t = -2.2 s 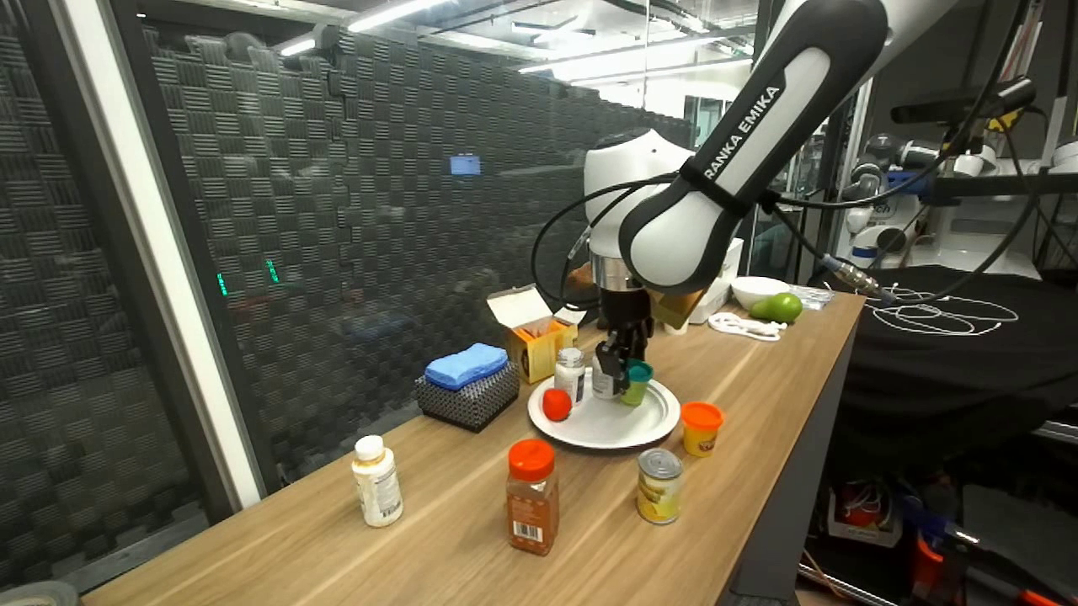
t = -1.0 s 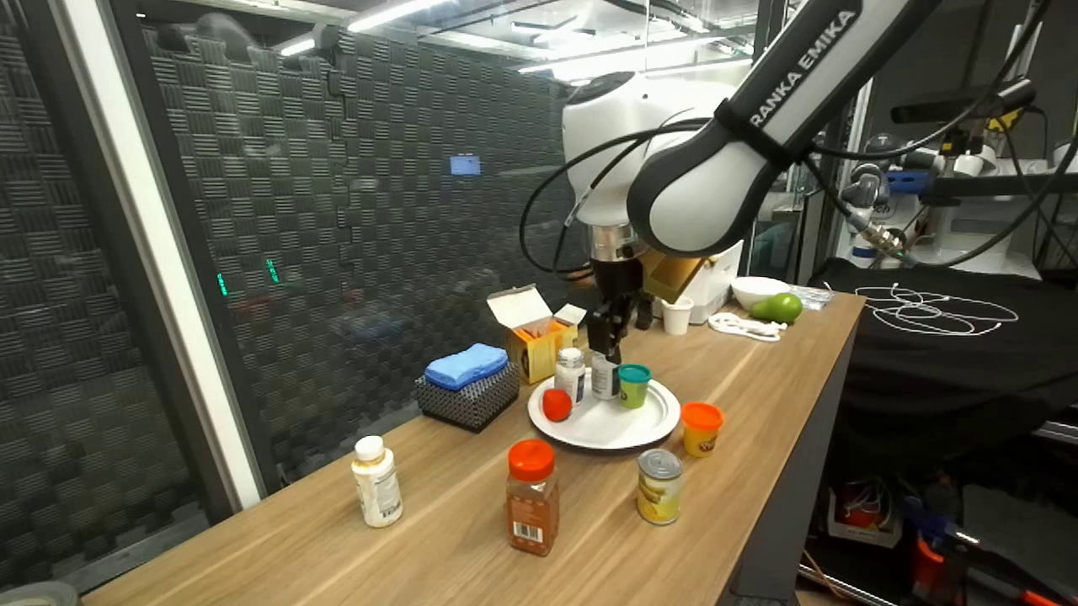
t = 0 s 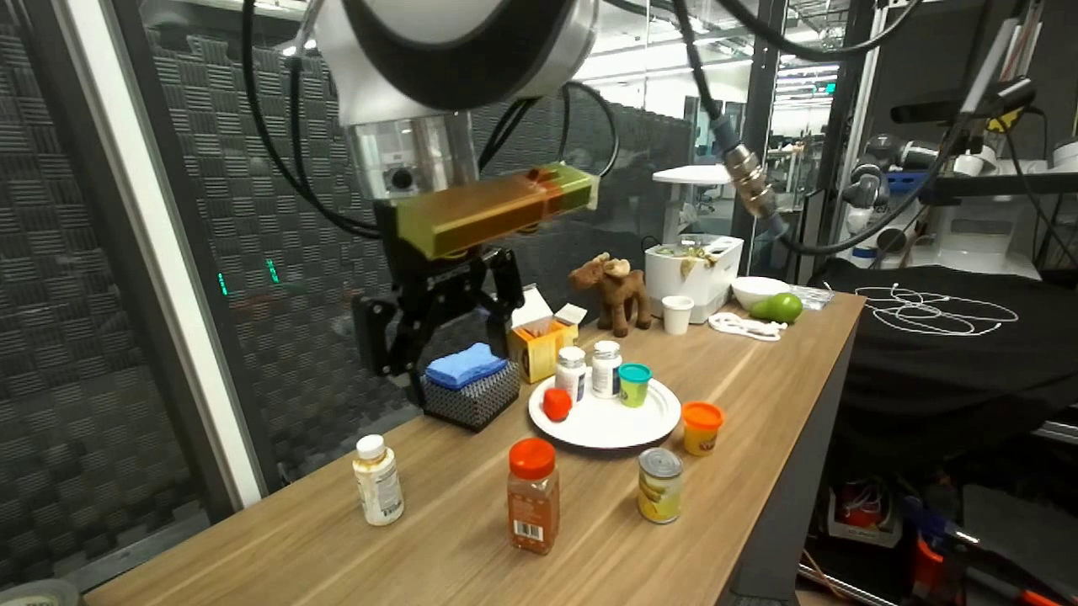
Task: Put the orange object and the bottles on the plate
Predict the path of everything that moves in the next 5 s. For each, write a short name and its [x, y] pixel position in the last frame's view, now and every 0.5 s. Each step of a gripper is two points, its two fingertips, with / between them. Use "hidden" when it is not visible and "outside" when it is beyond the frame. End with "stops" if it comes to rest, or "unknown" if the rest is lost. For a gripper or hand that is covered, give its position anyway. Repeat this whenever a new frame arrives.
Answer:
white bottle with yellowish shoulder: [377, 481] [377, 481] [377, 481] [377, 481] [377, 481] [377, 481] [376, 480] [384, 467] [426, 409] [506, 385] [569, 379]
gripper: [500, 353]/[426, 397] [401, 411]/[307, 445] [388, 412]/[300, 436] [399, 418]/[314, 444] [413, 418]/[329, 448] [415, 427]/[336, 458] [392, 448]/[357, 462] [388, 442]/[361, 452] [435, 383]/[411, 390] [518, 361]/[496, 365] [580, 358]/[559, 360]

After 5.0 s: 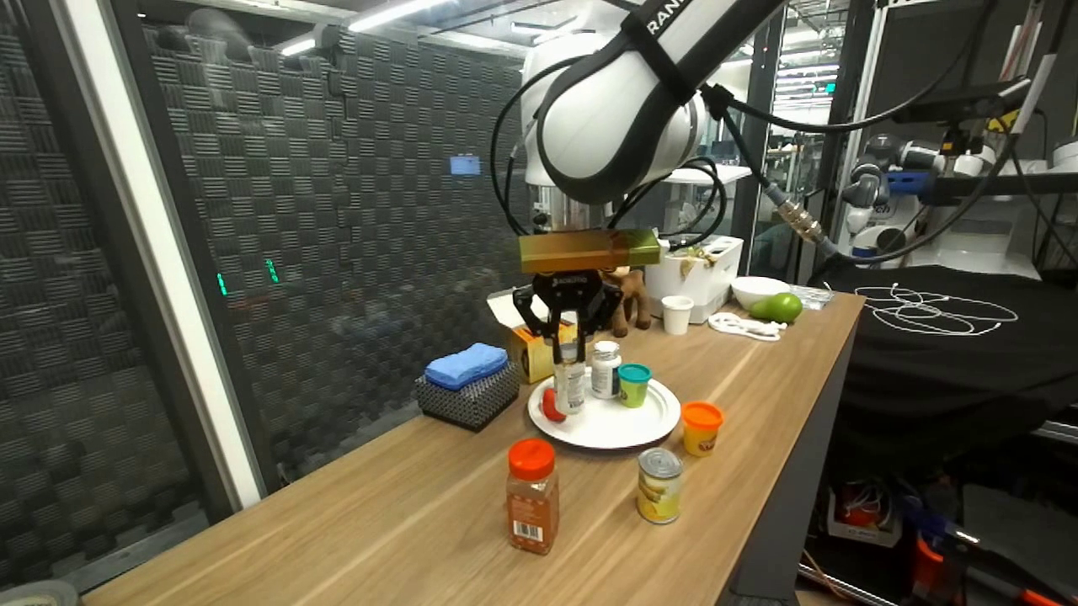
gripper: [580, 358]/[559, 360] [599, 354]/[579, 355] [591, 365]/[572, 366] [599, 358]/[580, 358] [598, 359]/[576, 360] [601, 342]/[545, 345] [576, 354]/[505, 362] [564, 408]/[481, 413] [570, 437]/[484, 441] [566, 448]/[481, 450] [551, 481]/[504, 483]

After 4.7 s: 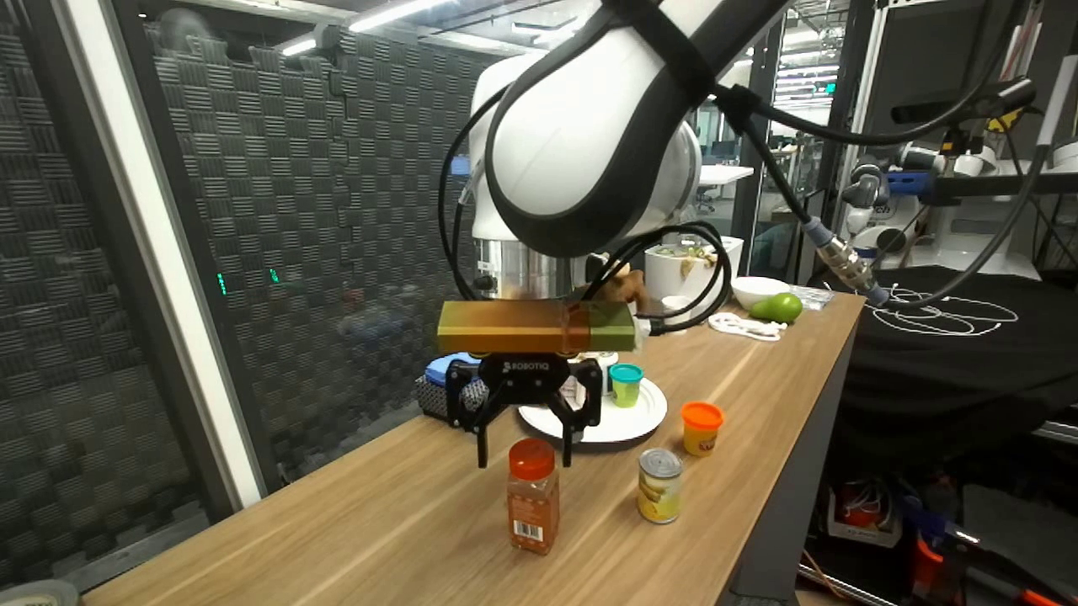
spice jar with red lid: [532, 497] [523, 499] [518, 468] [536, 382] [545, 374] [552, 370] [550, 376] stops
gripper: [565, 459]/[487, 461] [548, 484]/[501, 487] [539, 453]/[494, 452] [559, 371]/[521, 368] [561, 362]/[527, 359] [575, 362]/[543, 359] [580, 375]/[548, 373] [563, 377]/[531, 374] [568, 378]/[532, 376] [589, 364]/[527, 368] [650, 348]/[583, 367]

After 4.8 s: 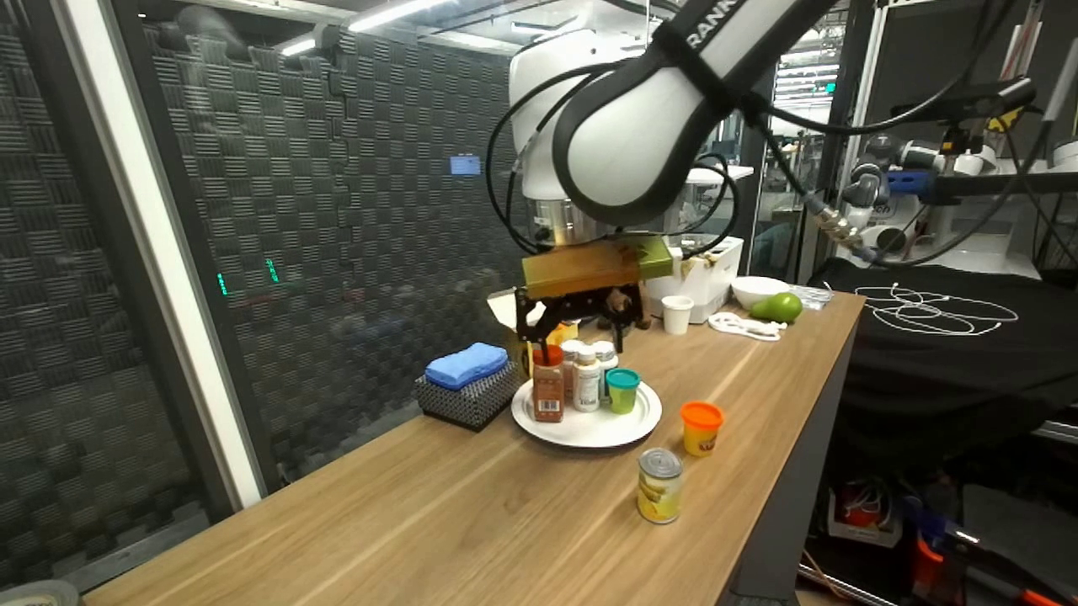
tin can with yellow label: [659, 486] [659, 486] [659, 486] [659, 486] [659, 486] [659, 486] [661, 484] [647, 450] [612, 411] [594, 400] [587, 401]
gripper: [615, 349]/[549, 362] [685, 377]/[618, 405] [674, 429]/[609, 462] [677, 450]/[612, 483] [689, 460]/[619, 483] [695, 456]/[631, 473] [679, 461]/[645, 469] [663, 429]/[632, 435] [626, 379]/[595, 384] [603, 382]/[575, 387] [603, 381]/[576, 385]

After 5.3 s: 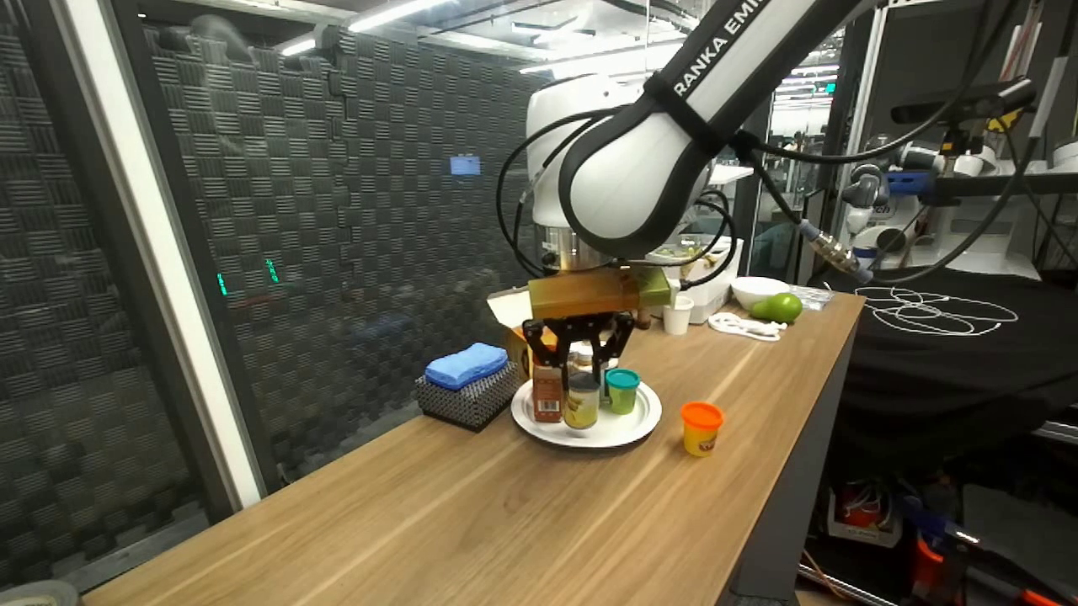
yellow tub with orange lid: [701, 429] [701, 429] [701, 429] [701, 429] [701, 429] [701, 429] [701, 429] [701, 429] [704, 423] [685, 400] [635, 377]
gripper: [595, 382]/[568, 386] [591, 387]/[565, 390] [601, 389]/[558, 394] [620, 365]/[558, 370] [694, 361]/[633, 374] [725, 386]/[666, 404] [729, 400]/[671, 418] [725, 409]/[674, 425] [716, 413]/[685, 424] [709, 380]/[678, 392] [649, 363]/[619, 375]

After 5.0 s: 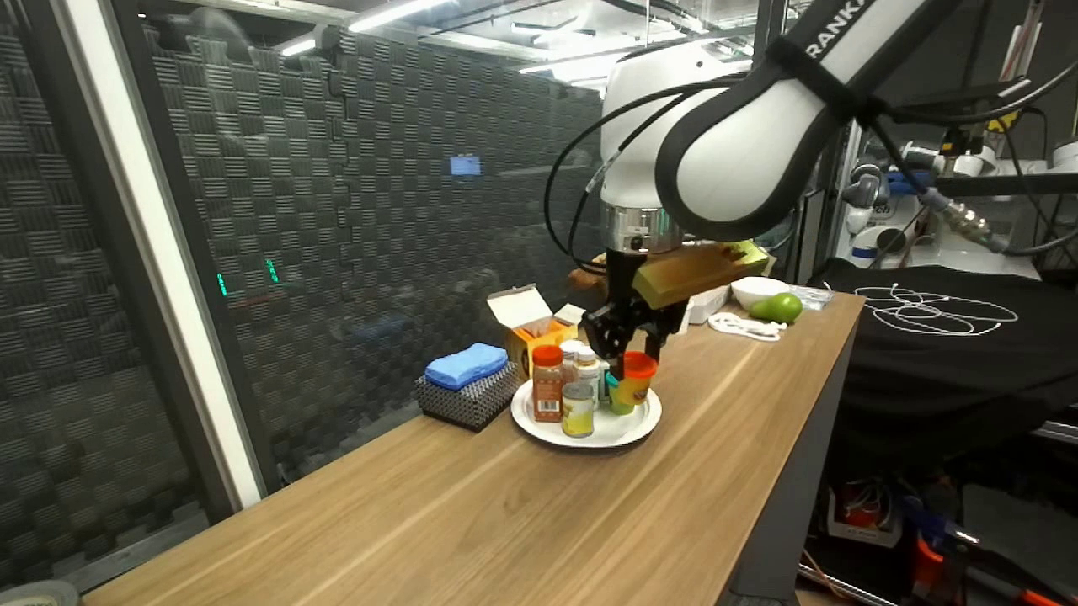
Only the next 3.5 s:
yellow tub with orange lid: [635, 377] [613, 388] [613, 391] [614, 393] [617, 401] stops
gripper: [649, 363]/[619, 375] [624, 372]/[594, 384] [627, 369]/[598, 380] [626, 374]/[600, 387] [627, 385]/[604, 400] [627, 389]/[606, 406] [627, 384]/[603, 406] [633, 368]/[600, 398]

